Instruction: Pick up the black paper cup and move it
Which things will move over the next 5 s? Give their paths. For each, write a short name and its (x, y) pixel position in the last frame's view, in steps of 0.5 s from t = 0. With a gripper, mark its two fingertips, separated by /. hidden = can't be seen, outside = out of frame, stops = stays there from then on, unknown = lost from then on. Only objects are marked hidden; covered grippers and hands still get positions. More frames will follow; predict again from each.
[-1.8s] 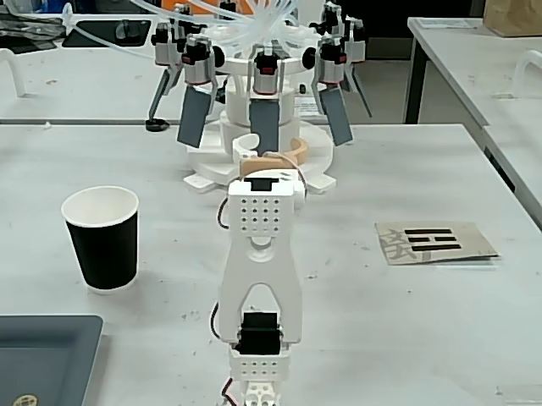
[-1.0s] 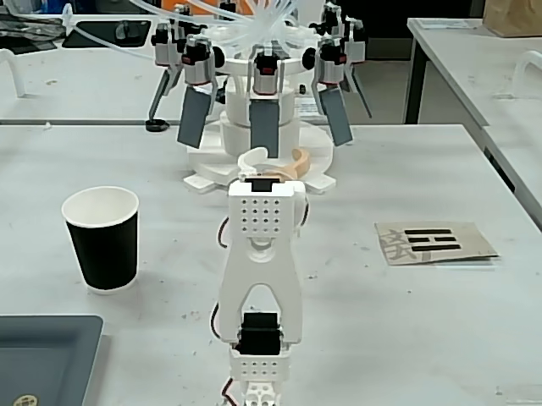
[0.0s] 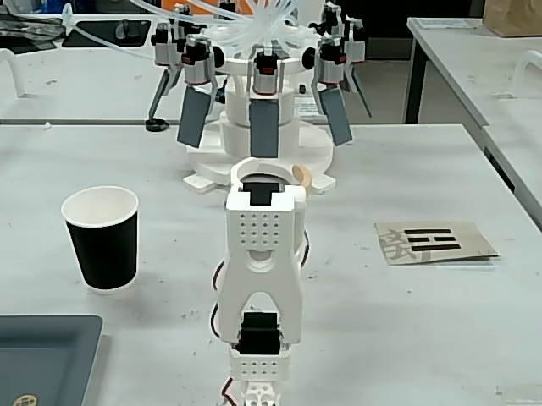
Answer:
white and tan robot gripper: (256, 162)/(296, 168) (224, 168)/(290, 173) (192, 174)/(284, 177) (156, 186)/(261, 178) (119, 202)/(226, 176) (81, 218)/(192, 175) (57, 223)/(166, 174) (45, 221)/(150, 176) (37, 224)/(138, 181) (31, 231)/(127, 188) (25, 237)/(116, 195)

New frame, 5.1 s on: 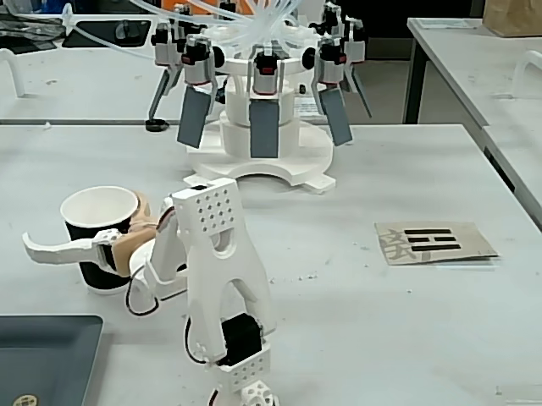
black paper cup: (102, 239) (102, 239) (103, 238) (106, 231) (116, 213) (150, 211) (173, 214) (210, 210) (244, 212) (263, 208) (268, 185)
white and tan robot gripper: (26, 236)/(116, 195) (39, 237)/(113, 206) (60, 223)/(113, 207) (75, 214)/(115, 204) (85, 198)/(128, 187) (119, 192)/(166, 183) (144, 194)/(190, 185) (185, 189)/(231, 184) (224, 189)/(267, 188) (248, 185)/(289, 187) (253, 162)/(294, 165)

